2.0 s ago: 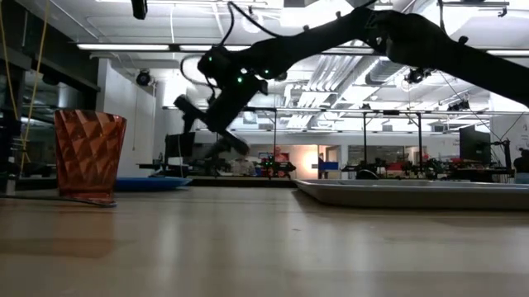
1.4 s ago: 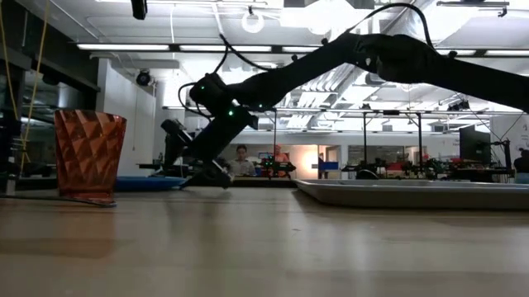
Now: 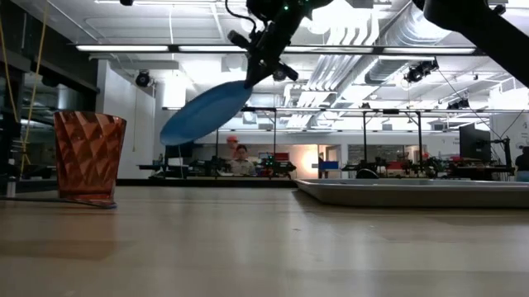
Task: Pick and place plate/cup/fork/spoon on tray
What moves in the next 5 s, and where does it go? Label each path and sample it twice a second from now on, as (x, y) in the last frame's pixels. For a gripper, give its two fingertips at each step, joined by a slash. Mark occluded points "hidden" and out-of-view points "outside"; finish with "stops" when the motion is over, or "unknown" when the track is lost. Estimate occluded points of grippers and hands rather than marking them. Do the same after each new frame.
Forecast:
blue plate: (207, 113) (256, 97) (305, 81) (348, 78) (369, 124) (389, 163) (408, 170) (411, 176) (413, 184) stops
robot's right gripper: (246, 87)/(246, 87) (258, 80)/(258, 80) (314, 46)/(314, 46) (385, 40)/(385, 40) (434, 94)/(434, 94) (440, 145)/(440, 145) (465, 161)/(465, 161) (464, 167)/(466, 168) (462, 166)/(481, 173) (395, 80)/(406, 94) (382, 62)/(391, 77)

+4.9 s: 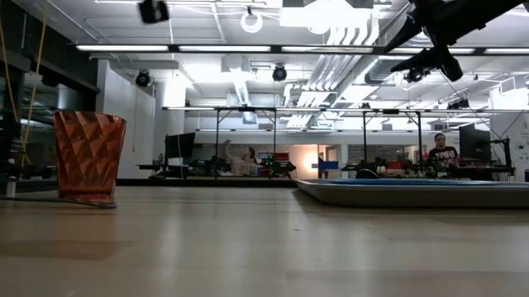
orange faceted cup: (89, 157) (89, 157) (89, 157) (98, 150) (142, 114) (266, 62) (337, 96) (355, 121) (352, 125) (335, 108) (336, 132)
robot's left gripper: outside (130, 85)/(139, 67) (98, 117)/(107, 110) (87, 135)/(94, 132) (118, 121)/(118, 121) (250, 54)/(250, 54) (321, 92)/(321, 92) (322, 114)/(322, 114) (336, 120)/(336, 120) (314, 97)/(315, 97) (316, 119)/(317, 119)
robot's right gripper: (381, 56)/(390, 71) (375, 79)/(386, 92) (373, 87)/(384, 100) (373, 86)/(384, 100) (370, 83)/(381, 97) (371, 28)/(376, 47) (377, 27)/(382, 45) stops

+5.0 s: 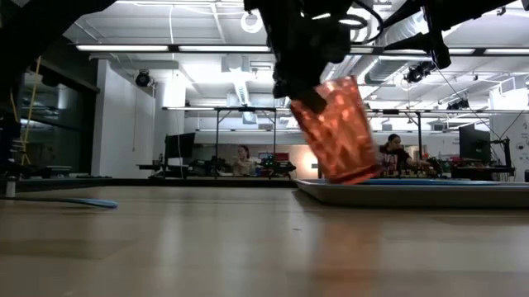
orange faceted cup: (336, 132) (338, 142) (333, 146) (333, 146) (333, 146) (333, 146) (333, 146) (333, 146) (333, 146) (329, 127) (340, 104)
robot's left gripper: (316, 119)/(317, 119) (321, 122)/(322, 121) (324, 116)/(331, 110) (325, 99)/(332, 89) (300, 29)/(307, 14) outside (228, 12)/outside (226, 18)/(231, 4) stops
robot's right gripper: (378, 30)/(383, 48) (378, 31)/(383, 48) (378, 31)/(383, 48) (378, 31)/(383, 49) (377, 17)/(379, 40) (376, 51)/(387, 71) (345, 68)/(366, 77) (343, 91)/(365, 94) (344, 115)/(366, 115) (348, 118)/(357, 118) (366, 54)/(366, 55)

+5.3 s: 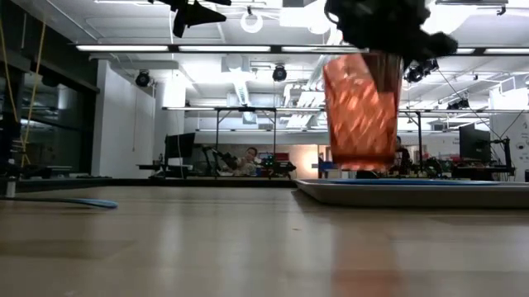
orange faceted cup: (363, 111) (361, 134) (365, 140) (363, 144) (361, 148) stops
blue-grey fork: (53, 200) (53, 200) (53, 200) (53, 200) (53, 200) (53, 200) (53, 200) (53, 200) (53, 200) (58, 172) (169, 65)
robot's left gripper: (226, 19)/(231, 5) (226, 19)/(231, 5) (230, 26)/(235, 12) (231, 22)/(236, 8) (231, 11)/outside (138, 57)/(136, 36) (24, 150)/(8, 135) (7, 181)/outside outside outside (138, 74)/(135, 70)
robot's right gripper: (383, 94)/(383, 94) (387, 116)/(387, 116) (382, 114)/(382, 114) (385, 114)/(389, 115) (394, 86)/(412, 92) (405, 59)/(424, 66) (408, 64)/(426, 71) (408, 64)/(426, 71) (407, 64)/(426, 71) (407, 64)/(425, 70) (377, 45)/(393, 58)

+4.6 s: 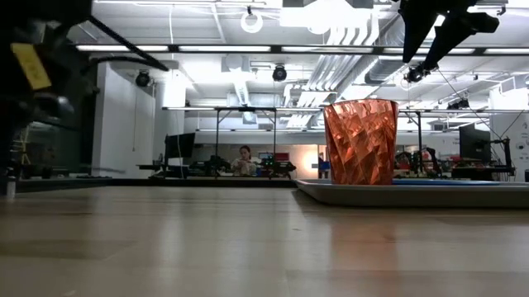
blue-grey fork: (60, 165) (197, 40) (254, 64) (265, 68) (265, 68) (306, 92) (318, 51) (303, 29) (283, 16) (270, 9) (269, 10)
robot's left gripper: outside (176, 62)/(175, 59) (238, 80)/(239, 81) (247, 83)/(248, 84) (247, 84)/(248, 84) (255, 66)/(258, 60) (275, 10)/outside (283, 30)/(280, 8) (277, 41)/(273, 20) (275, 43)/(272, 23) (275, 32)/(275, 30)
robot's right gripper: (407, 64)/(425, 70) (359, 27)/(373, 45) (306, 16)/(319, 35) (300, 38)/(313, 55) (307, 47)/(308, 48) (330, 60)/(330, 60) (341, 13)/(342, 13) outside outside outside outside

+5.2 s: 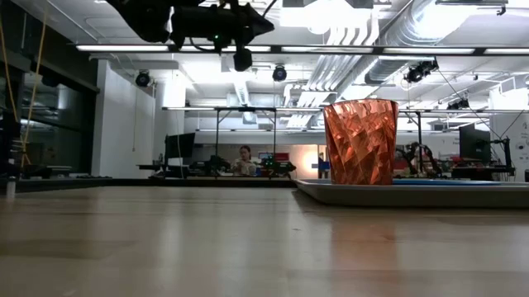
blue-grey fork: (268, 10) (254, 22) (252, 1) hidden hidden hidden hidden (358, 29) (382, 116) (377, 143) (374, 160)
robot's left gripper: (273, 30)/(273, 30) (252, 33)/(252, 33) outside (254, 3)/(254, 3) (255, 5)/(255, 5) (256, 5)/(256, 5) (259, 3)/outside outside outside outside outside
robot's right gripper: outside outside outside outside/(294, 16) outside outside outside (382, 28)/(382, 28) (410, 103)/(410, 103) (397, 135)/(397, 135) (395, 152)/(395, 152)

